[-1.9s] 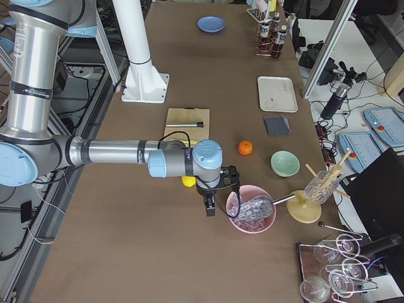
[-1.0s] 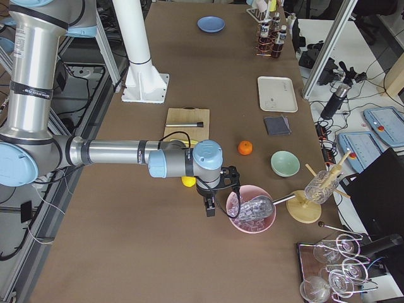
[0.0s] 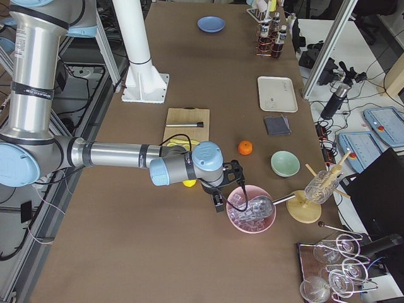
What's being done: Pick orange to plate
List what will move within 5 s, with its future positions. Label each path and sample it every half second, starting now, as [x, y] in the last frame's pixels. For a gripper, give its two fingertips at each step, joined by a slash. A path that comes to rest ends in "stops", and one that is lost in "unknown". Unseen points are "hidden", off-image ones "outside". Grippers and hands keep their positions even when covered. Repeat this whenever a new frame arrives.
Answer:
blue plate: [211, 24] [211, 24] [211, 24] [211, 24] [211, 24] [211, 24] [211, 24] [216, 24] [221, 25] [227, 25] [228, 51]
robot's left gripper: outside outside outside/[222, 1] [219, 5]/[216, 9] [214, 10]/[211, 13] [212, 14]/[209, 16] [212, 17]/[209, 19] [211, 20]/[210, 21] [215, 21]/[215, 21] [226, 21]/[226, 21] [227, 50]/[227, 50]
robot's right gripper: [212, 186]/[219, 207] [214, 180]/[220, 200] [221, 153]/[223, 172] [225, 140]/[226, 157] [226, 138]/[227, 154] [227, 137]/[230, 153] stops

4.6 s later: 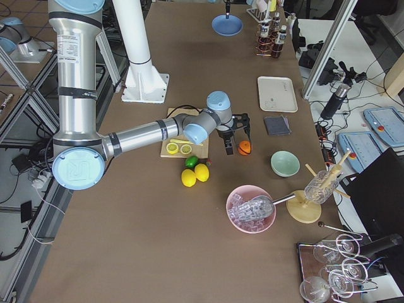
blue plate: [227, 25] [228, 54] [228, 84] [227, 91] stops
robot's left gripper: [227, 21]/[227, 21] [226, 54]/[226, 54] [224, 80]/[224, 80] [223, 82]/[224, 82] [232, 55]/[233, 56] [234, 23]/[232, 25] [233, 4]/[231, 7] outside/[228, 3] stops
robot's right gripper: [229, 137]/[231, 153] [229, 138]/[231, 154] [229, 138]/[231, 154] [229, 138]/[231, 153] [235, 132]/[236, 148] [247, 126]/[248, 141] [255, 131]/[257, 145] [251, 137]/[253, 151] [246, 139]/[248, 152] [244, 141]/[246, 154] [243, 141]/[245, 153]

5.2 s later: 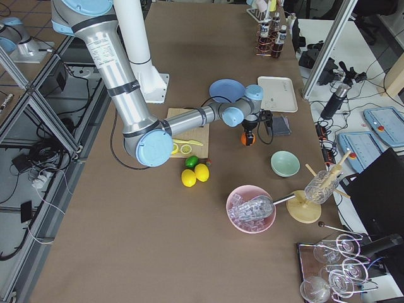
orange: [248, 138] [241, 114] [233, 91] [230, 91] stops
robot's left gripper: outside/[228, 2] outside/[228, 3] outside/[227, 3] outside/[226, 3] outside/[226, 3] outside/[226, 3] outside/[222, 3] [222, 1]/[220, 5] stops
robot's right gripper: [245, 136]/[247, 147] [244, 106]/[243, 116] [232, 87]/[230, 95] [229, 89]/[227, 96] [228, 87]/[226, 95] [242, 80]/[240, 91] [257, 100]/[259, 113] [257, 140]/[262, 156] [237, 180]/[241, 200] [227, 191]/[229, 211] [225, 193]/[226, 213]

